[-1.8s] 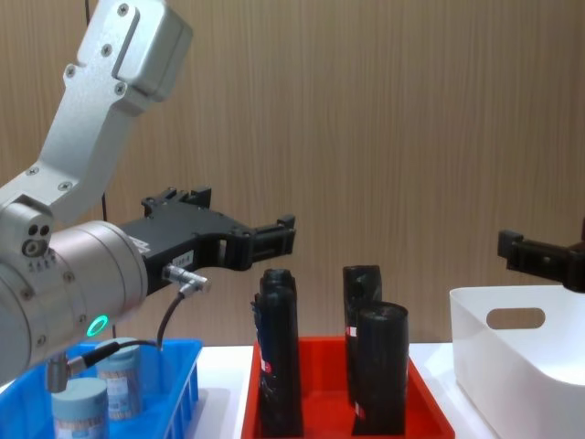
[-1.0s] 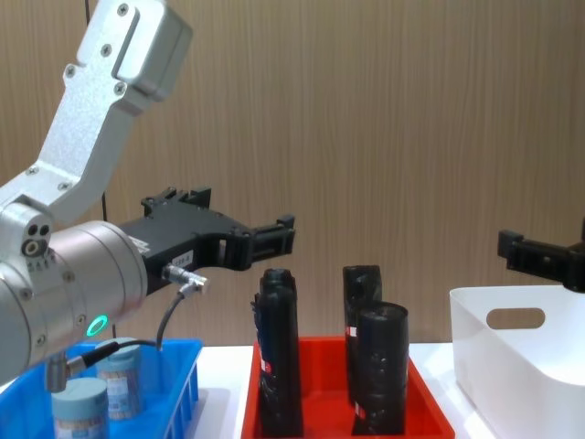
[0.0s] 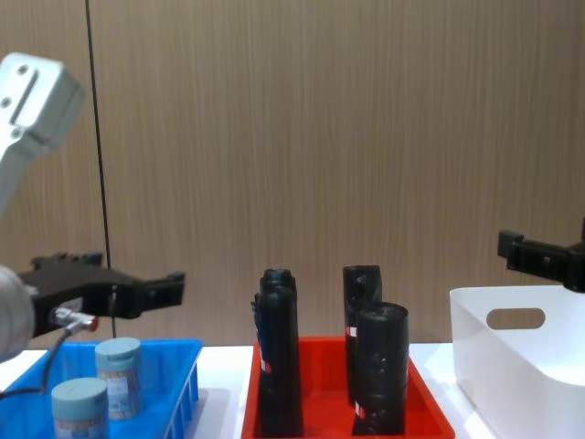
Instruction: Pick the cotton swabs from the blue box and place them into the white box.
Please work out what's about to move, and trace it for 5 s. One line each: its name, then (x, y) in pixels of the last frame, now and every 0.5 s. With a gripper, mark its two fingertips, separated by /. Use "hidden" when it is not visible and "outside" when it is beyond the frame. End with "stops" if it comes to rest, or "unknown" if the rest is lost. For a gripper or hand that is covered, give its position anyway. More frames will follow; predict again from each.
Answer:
clear jar with light blue lid: (80, 417) (80, 417) (80, 417) (80, 417) (82, 417) (90, 416) (93, 394) (99, 356) (117, 312) (155, 298) (199, 285)
left gripper: (95, 261)/(177, 283) (45, 322)/(129, 334) (30, 365)/(108, 374) (35, 380)/(103, 388) (52, 385)/(115, 393) (72, 388)/(117, 396) (77, 364)/(119, 372) (81, 324)/(123, 333) (92, 277)/(136, 290) (132, 259)/(170, 277) (178, 244)/(209, 264)

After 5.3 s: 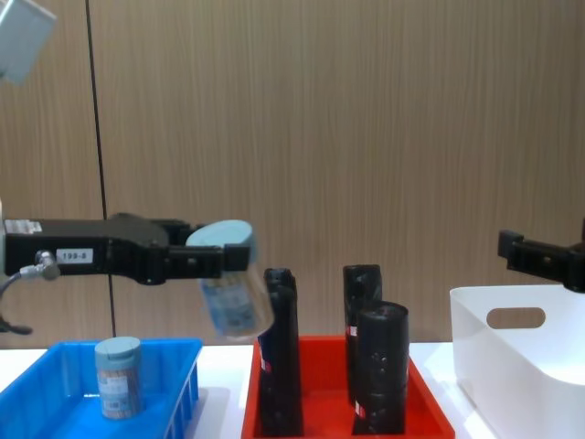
clear jar with light blue lid: (231, 279) (283, 268) (319, 259) (331, 256) stops
left gripper: (209, 236)/(236, 257) (259, 221)/(280, 242) (293, 208)/(308, 232) (303, 203)/(318, 228) stops
right gripper: (507, 243)/(583, 229) (507, 243)/(583, 229) (507, 244)/(583, 229) (501, 245)/(577, 227) (489, 248)/(559, 223) (457, 260)/(517, 230) (419, 273)/(469, 239) (382, 287)/(421, 249) (352, 296)/(391, 254) (336, 311)/(379, 264) (327, 311)/(369, 263)

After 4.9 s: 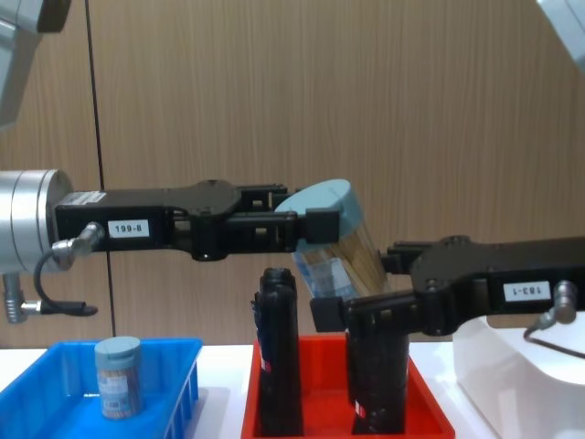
clear jar with light blue lid: (335, 254) (335, 254) (335, 252) (338, 248) (402, 242) (466, 237) (530, 231) (542, 286) (548, 341) (552, 386) (552, 386)
left gripper: (307, 202)/(322, 226) (307, 202)/(322, 226) (307, 201)/(322, 224) (304, 198)/(321, 232) (304, 198)/(321, 232) (304, 198)/(321, 232) (304, 198)/(321, 232) (304, 198)/(321, 233) (304, 198)/(321, 233) (304, 200)/(325, 235) (303, 210)/(339, 245)
right gripper: (327, 314)/(371, 264) (326, 302)/(363, 260) (329, 298)/(360, 260) (334, 294)/(365, 255) (396, 284)/(429, 252) (458, 274)/(494, 248) (520, 264)/(558, 244) (532, 295)/(572, 277) (539, 319)/(579, 302) (540, 336)/(583, 319) (522, 322)/(578, 302)

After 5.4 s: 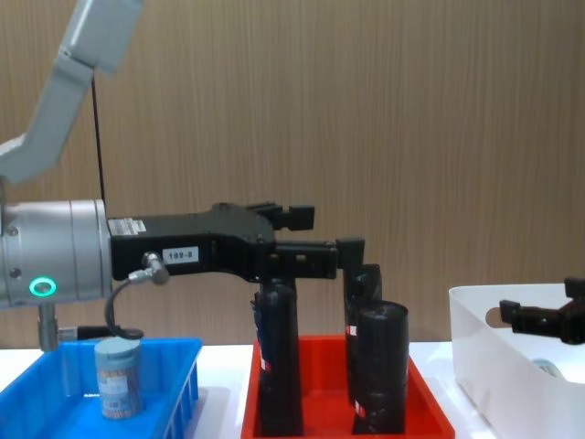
left gripper: (302, 218)/(351, 252) (290, 220)/(349, 254) (273, 219)/(339, 252) (250, 212)/(323, 244) (223, 204)/(303, 234) (210, 199)/(293, 230) (205, 196)/(289, 228) stops
right gripper: (508, 312)/(574, 288) (503, 282)/(577, 262) (506, 251)/(583, 235) (507, 244)/(583, 229) (507, 243)/(583, 229) (507, 243)/(583, 229) (507, 244)/(583, 229) (498, 251)/(579, 235) (470, 277)/(545, 256) (435, 305)/(504, 281) (400, 332)/(463, 306)

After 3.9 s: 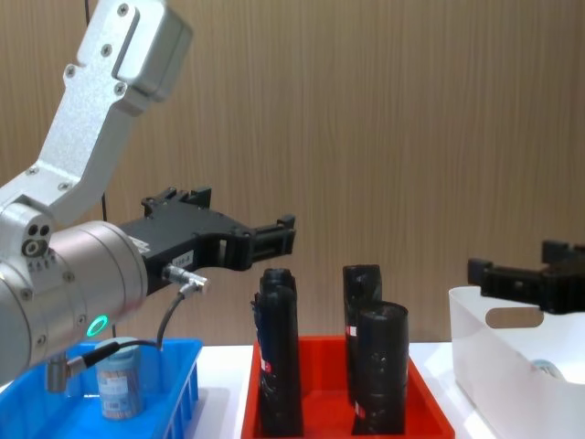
black garbage bag roll: (381, 370) (381, 370) (381, 370) (381, 370) (381, 370) (381, 370) (378, 364) (391, 324) (443, 242) (505, 208) (556, 227)
right gripper: (477, 272)/(553, 252) (442, 299)/(512, 276) (407, 326)/(471, 301) (375, 348)/(435, 321) (359, 348)/(416, 322) (356, 347)/(399, 326) (356, 331)/(390, 312) (373, 275)/(409, 259) (427, 194)/(467, 182) (489, 160)/(532, 150) (538, 180)/(578, 173)

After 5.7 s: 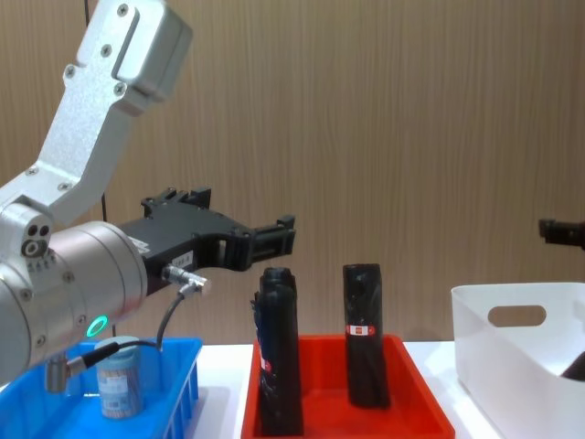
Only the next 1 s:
black garbage bag roll: (580, 373) (579, 384) (580, 389)
right gripper: (546, 229)/(583, 221) (540, 220)/(583, 212) (537, 213)/(583, 204)

